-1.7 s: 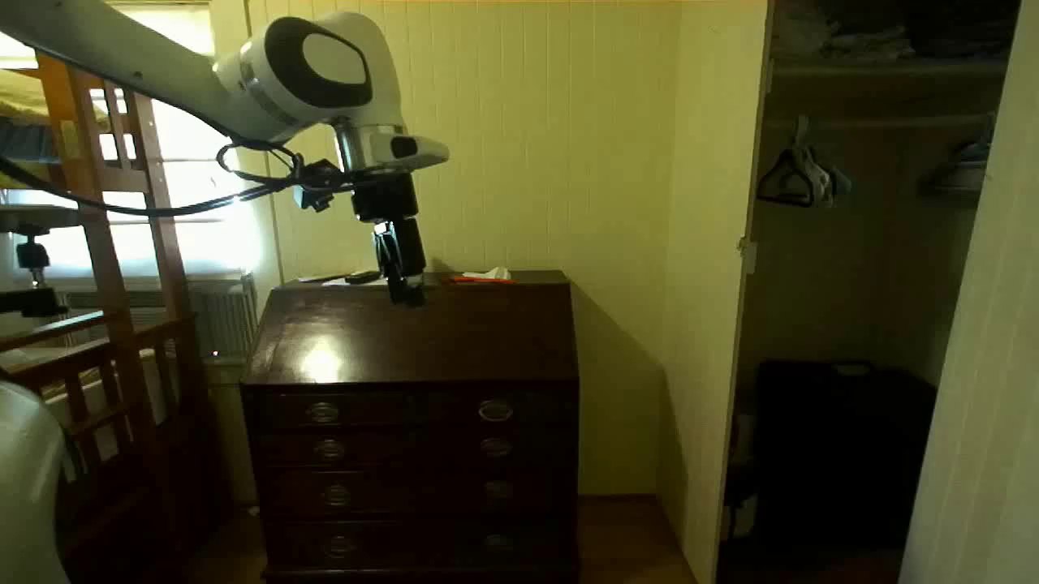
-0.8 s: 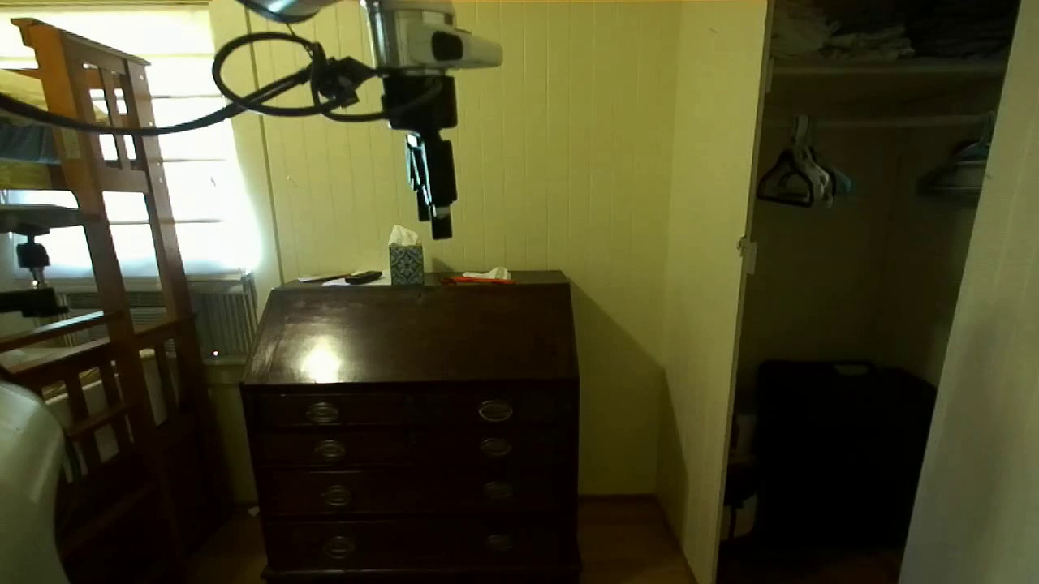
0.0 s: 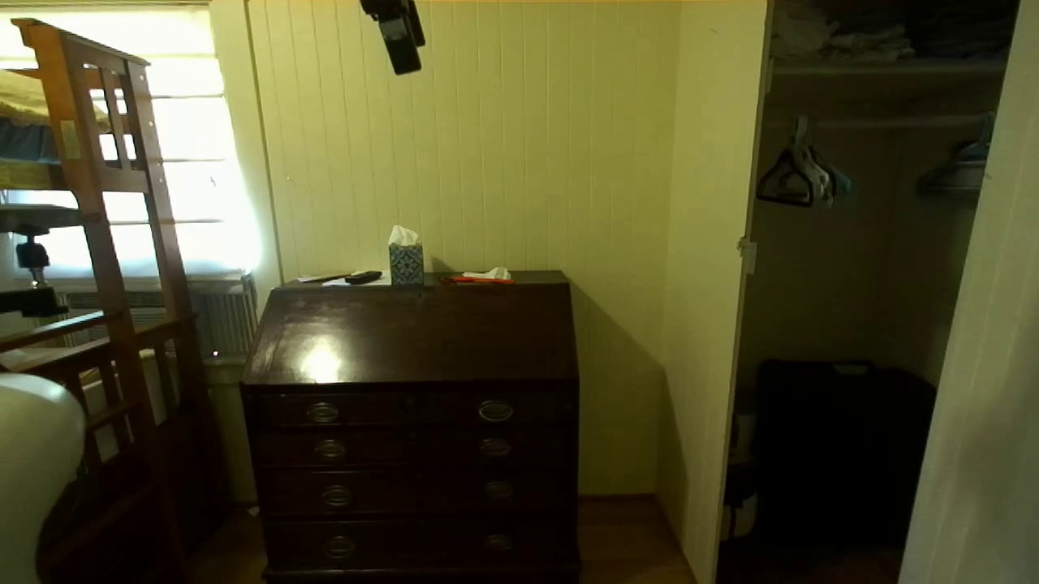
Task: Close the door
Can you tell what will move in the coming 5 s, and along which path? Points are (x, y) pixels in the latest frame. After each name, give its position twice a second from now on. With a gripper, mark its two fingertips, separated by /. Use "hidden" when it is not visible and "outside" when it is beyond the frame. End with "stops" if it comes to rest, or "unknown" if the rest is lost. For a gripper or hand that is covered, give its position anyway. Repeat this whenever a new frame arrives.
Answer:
gripper: (411, 74)/(419, 50) (429, 68)/(432, 45) (439, 1)/outside outside outside outside outside outside stops

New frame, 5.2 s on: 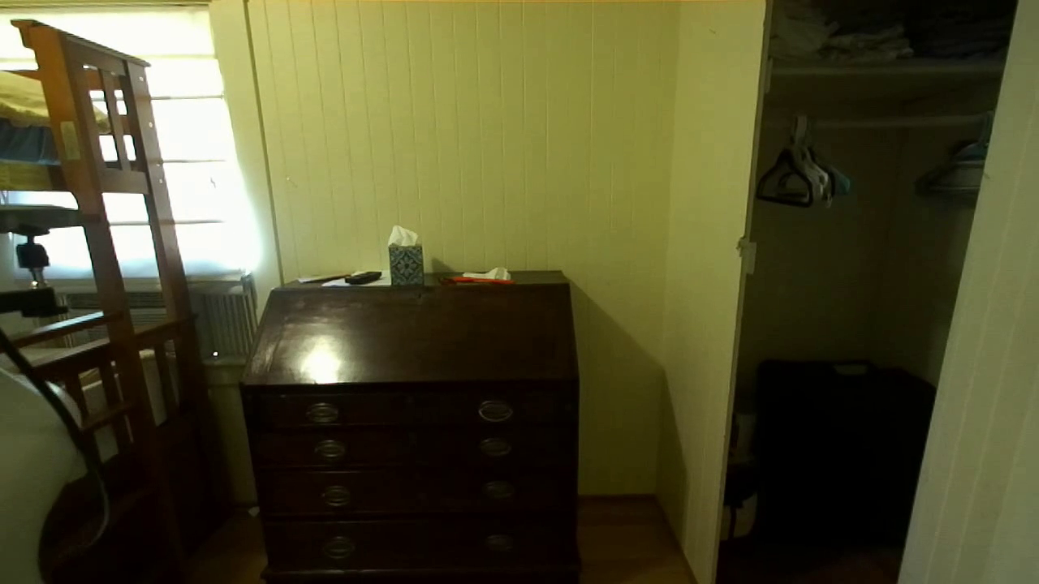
cream paneled door with handle: (994, 324) (994, 324) (994, 324) (994, 324) (991, 326) (980, 326) (847, 297) (777, 285) (760, 284) stops

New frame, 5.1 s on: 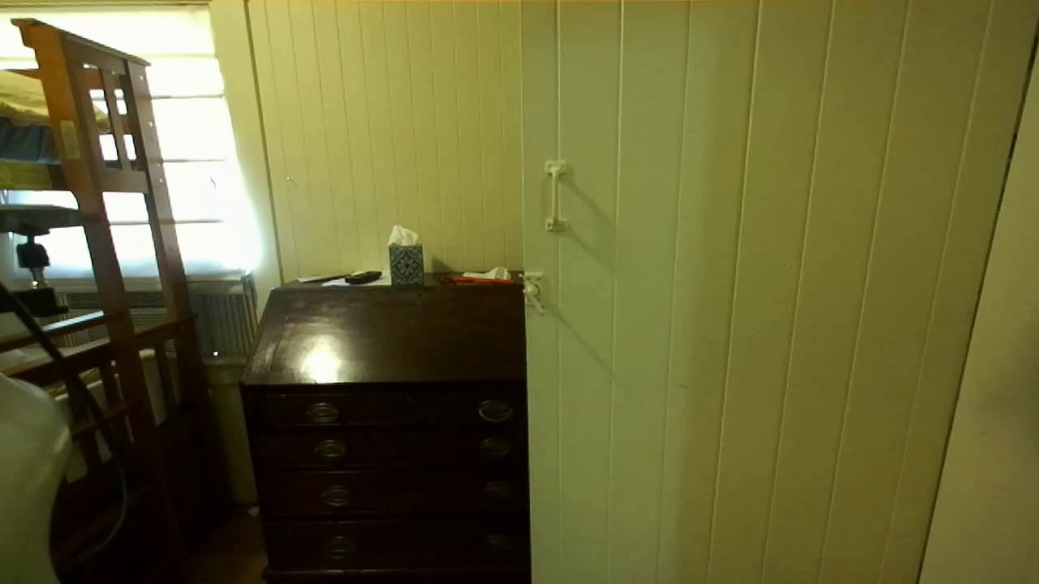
cream paneled door with handle: (755, 284) (757, 284) (758, 284) (756, 284) (755, 284) (757, 284) (758, 284) (760, 284) (762, 284) (769, 284) (776, 284)
gripper: outside (454, 19)/(454, 19) (463, 24)/(463, 24) (477, 58)/(476, 57) (533, 16)/(533, 16) outside outside (584, 3)/(583, 3) (589, 17)/(588, 17) (587, 37)/(586, 38) (601, 60)/(601, 60)

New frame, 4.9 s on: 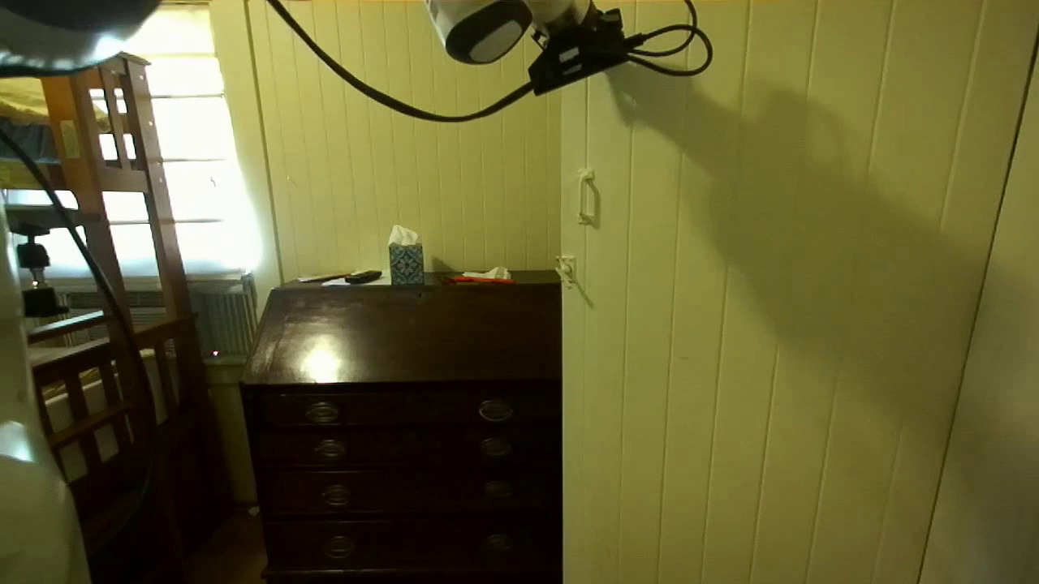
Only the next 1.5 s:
gripper: (594, 55)/(593, 55) (622, 87)/(621, 87) (634, 78)/(611, 85) (625, 88)/(563, 97)

